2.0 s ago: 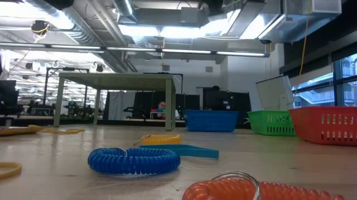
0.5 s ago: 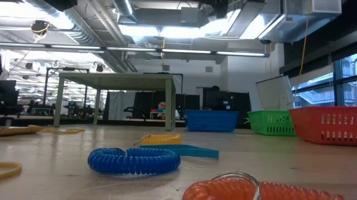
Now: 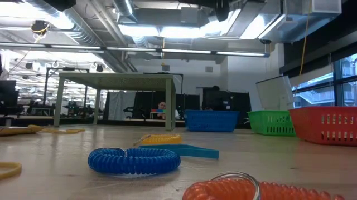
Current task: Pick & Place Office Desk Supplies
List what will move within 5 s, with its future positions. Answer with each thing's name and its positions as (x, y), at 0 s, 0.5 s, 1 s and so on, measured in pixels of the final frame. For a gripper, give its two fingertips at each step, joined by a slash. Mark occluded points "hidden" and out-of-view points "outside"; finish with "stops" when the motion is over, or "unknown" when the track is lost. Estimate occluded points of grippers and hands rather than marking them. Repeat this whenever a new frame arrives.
robot's left gripper: outside outside outside outside outside outside (172, 16)/(178, 16) (164, 30)/(171, 31) (162, 28)/(168, 29) (161, 44)/(166, 42) (157, 64)/(153, 57)
robot's right gripper: outside outside/(180, 5) outside/(179, 3) outside/(179, 1) outside/(178, 2) outside (180, 9)/(181, 10) (197, 57)/(198, 58) (201, 104)/(203, 104) (198, 109)/(204, 109) (195, 100)/(205, 103)

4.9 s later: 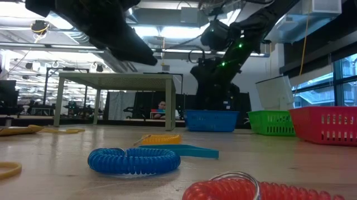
yellow coil keychain: (160, 139) (160, 139) (161, 139) (161, 139) (164, 128) (173, 23) hidden hidden (167, 4) (167, 8) (174, 22)
robot's left gripper: (157, 63)/(152, 56) (155, 105)/(145, 103) (171, 146)/(155, 152) (153, 157)/(145, 161) (162, 125)/(161, 126) (177, 6)/(177, 6) outside outside outside outside (166, 5)/outside
robot's right gripper: (195, 105)/(205, 107) (194, 83)/(201, 91) (195, 80)/(200, 88) (195, 81)/(200, 88) (194, 80)/(200, 88) (182, 69)/(189, 76) (167, 31)/(167, 34) (166, 1)/(163, 7) outside/(163, 4) outside (171, 24)/(171, 25)

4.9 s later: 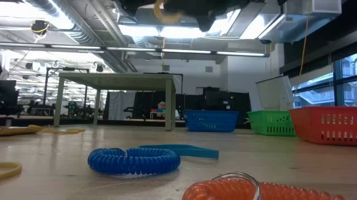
yellow coil keychain: (168, 10) (196, 68) hidden hidden hidden hidden hidden hidden hidden hidden hidden
robot's left gripper: outside (161, 20)/(161, 14) (155, 32)/(155, 26) (98, 80)/(93, 75) outside outside outside outside outside outside outside
robot's right gripper: (165, 8)/(165, 9) (202, 81)/(203, 82) (205, 99)/(208, 100) (203, 99)/(211, 100) (199, 99)/(206, 103) (199, 98)/(204, 102) (199, 98)/(205, 101) (194, 94)/(200, 98) (177, 53)/(179, 64) outside/(160, 1) outside

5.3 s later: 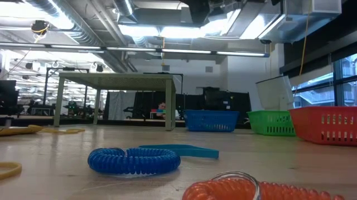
robot's left gripper: outside outside (169, 10)/(170, 9) (166, 20)/(167, 19) (167, 19)/(167, 18) (168, 16)/(167, 12) (152, 32)/(144, 22) (142, 81)/(127, 74) (126, 92)/(108, 85) stops
robot's right gripper: outside outside (179, 23)/(179, 24) (253, 79)/(253, 79) (274, 106)/(274, 105) (272, 107)/(275, 106) (260, 107)/(271, 104) (224, 86)/(233, 94) (215, 38)/(208, 58) (216, 103)/(199, 109) (182, 158)/(164, 146)

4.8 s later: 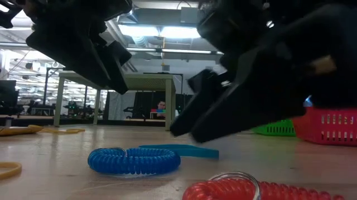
teal rubber band: (180, 151) (175, 146) (172, 143) (191, 96) hidden hidden (221, 53) (261, 82) hidden hidden hidden
robot's left gripper: (125, 92)/(108, 86) (122, 95)/(105, 89) (122, 95)/(105, 89) (127, 90)/(112, 84) (165, 35)/(161, 27) outside outside outside outside outside (155, 15)/(148, 6)
robot's right gripper: (192, 137)/(172, 132) (186, 167)/(170, 151) (184, 166)/(177, 159) (195, 120)/(195, 119) outside outside (218, 50)/(219, 50) (265, 93)/(265, 93) (271, 103)/(274, 102) (267, 103)/(275, 101) (240, 78)/(245, 84)

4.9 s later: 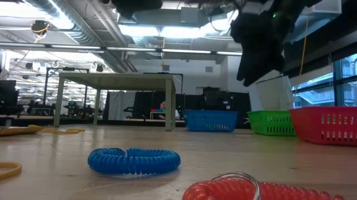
blue coil keychain: (134, 161) (134, 161) (134, 161) (134, 161) (134, 162) (146, 156) (164, 96) (180, 2) hidden hidden hidden
robot's left gripper: (161, 4)/outside (154, 60)/(135, 50) (166, 115)/(142, 110) (172, 122)/(138, 119) (165, 148)/(126, 157) (165, 163)/(153, 173) (190, 80)/(189, 80) outside outside outside outside
robot's right gripper: (238, 81)/(244, 86) (243, 76)/(247, 82) (240, 76)/(245, 82) (234, 74)/(241, 79) (229, 71)/(239, 78) (230, 69)/(240, 77) (227, 60)/(237, 69) outside/(207, 12) outside outside outside

